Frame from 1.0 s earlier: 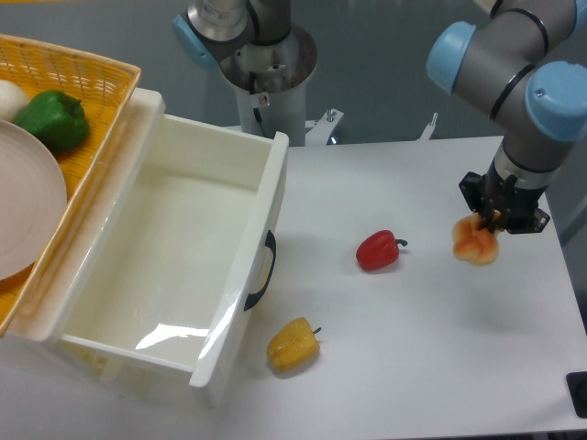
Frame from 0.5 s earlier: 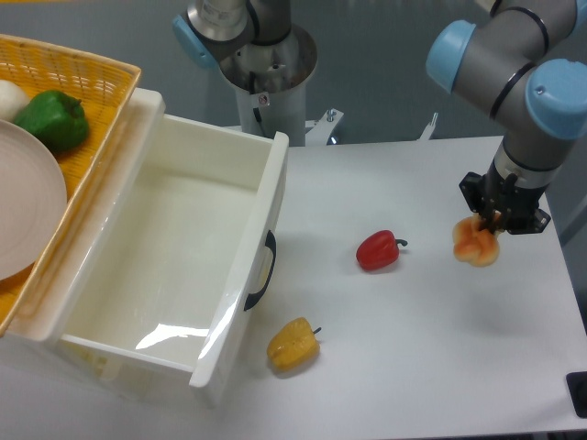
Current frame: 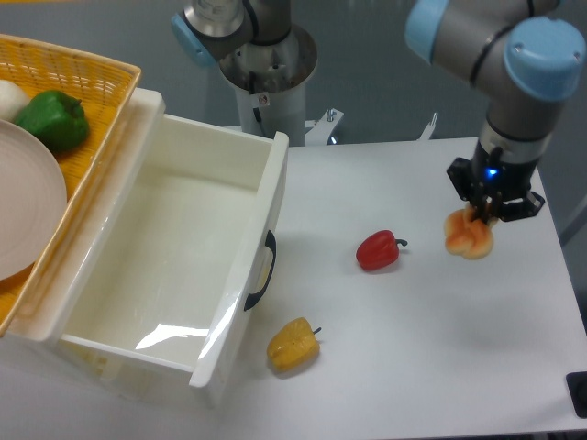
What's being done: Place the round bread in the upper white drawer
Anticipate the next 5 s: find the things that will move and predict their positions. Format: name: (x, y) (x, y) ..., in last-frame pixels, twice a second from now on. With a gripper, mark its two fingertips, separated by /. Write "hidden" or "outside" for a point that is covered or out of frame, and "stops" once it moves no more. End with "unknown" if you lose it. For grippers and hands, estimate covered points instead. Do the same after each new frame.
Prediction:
round bread: (469, 233) (401, 230) (319, 229) (243, 223) (183, 220) (181, 226) (183, 233) (189, 241) stops
gripper: (482, 218)/(482, 218) (410, 218)/(410, 218) (312, 210)/(312, 210) (217, 196)/(216, 196) (200, 212)/(183, 204) (201, 222)/(145, 196) (199, 223)/(144, 197) (199, 221)/(144, 195) (223, 211)/(166, 188) (339, 182)/(282, 172) (438, 195)/(381, 183)

